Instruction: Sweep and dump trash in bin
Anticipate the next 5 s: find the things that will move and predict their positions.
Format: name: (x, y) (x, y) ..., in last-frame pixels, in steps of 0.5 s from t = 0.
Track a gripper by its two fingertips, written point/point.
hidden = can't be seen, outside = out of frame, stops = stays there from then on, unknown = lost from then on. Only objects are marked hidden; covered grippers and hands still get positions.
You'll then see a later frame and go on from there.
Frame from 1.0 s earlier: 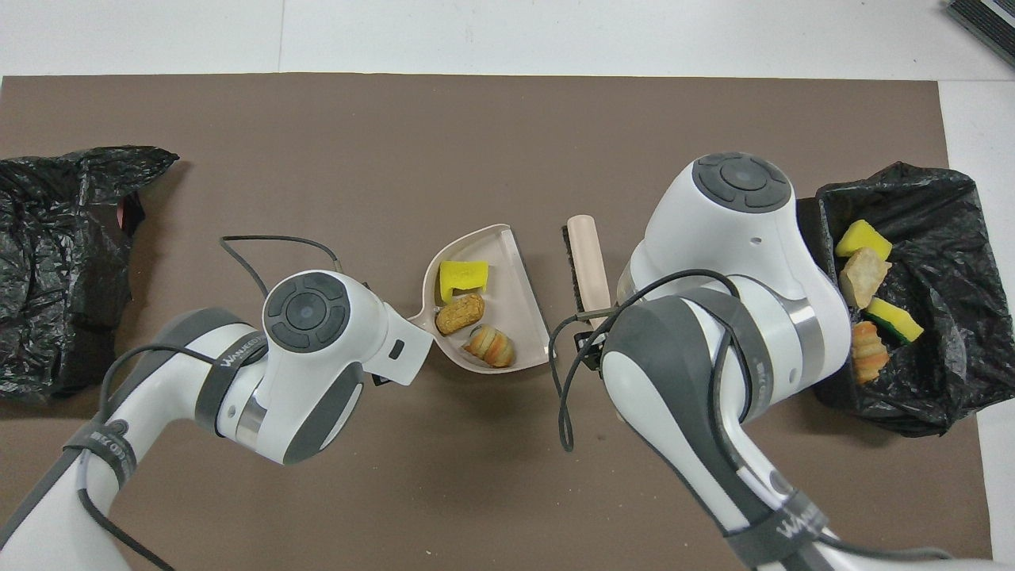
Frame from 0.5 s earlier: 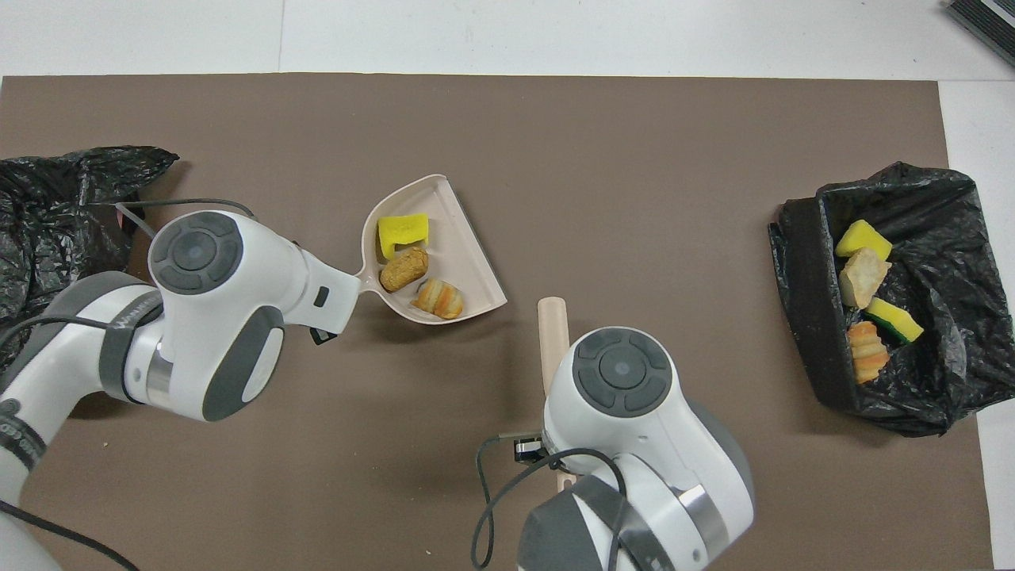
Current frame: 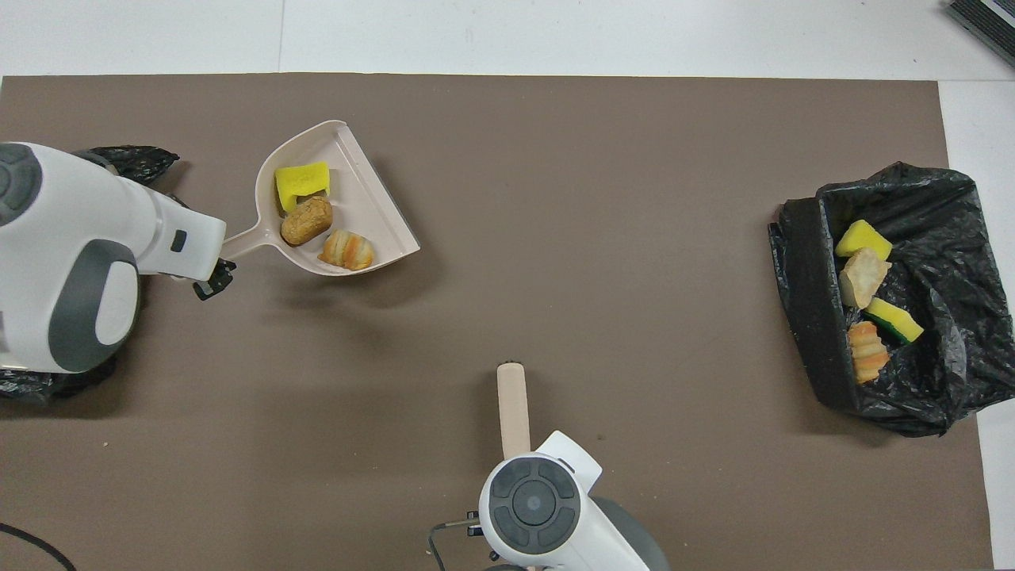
beige dustpan: (322, 206) (258, 208) (126, 261) (28, 296) (9, 263) hidden hidden hidden hidden hidden (176, 236)
yellow sponge piece: (301, 182) (245, 181) (138, 227) (32, 255) hidden (0, 224) hidden hidden hidden hidden hidden
brown nugget: (306, 220) (237, 222) (113, 267) (5, 292) hidden (1, 267) (25, 271) (33, 274) (33, 274) hidden hidden
small striped croissant: (346, 249) (277, 259) (151, 310) (29, 341) hidden hidden (38, 320) stops
robot's left gripper: (223, 263)/(213, 243) (104, 258)/(98, 235) outside outside outside outside outside outside outside outside (113, 269)/(106, 244)
robot's right gripper: (534, 521)/(516, 522) (535, 519)/(518, 520) (540, 520)/(521, 520) (566, 486)/(509, 483) (653, 381)/(588, 378) (775, 320)/(697, 314) (867, 272)/(775, 265) (900, 264)/(808, 255) (909, 280)/(821, 267) stops

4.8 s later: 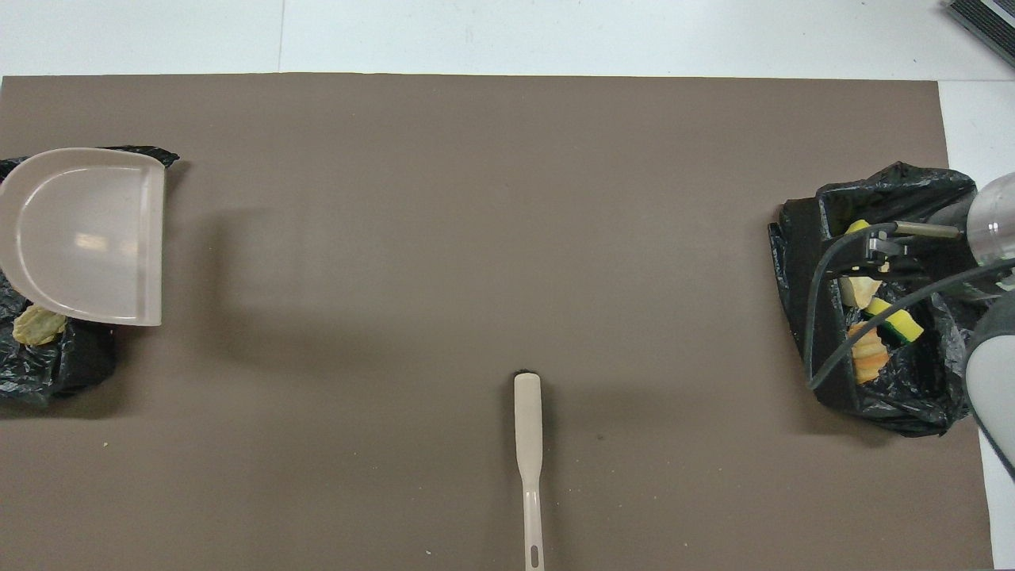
beige dustpan: (70, 236) (290, 235) (367, 228) (465, 208) (495, 207) (511, 249) stops
robot's left gripper: (13, 248)/(9, 220) (200, 281)/(188, 258) (325, 299)/(306, 283) (457, 294)/(435, 288) (508, 314)/(487, 312) (532, 320)/(493, 323) (472, 272)/(411, 287) (349, 231)/(285, 237) (209, 219)/(137, 220) (118, 251)/(36, 259) (80, 278)/outside

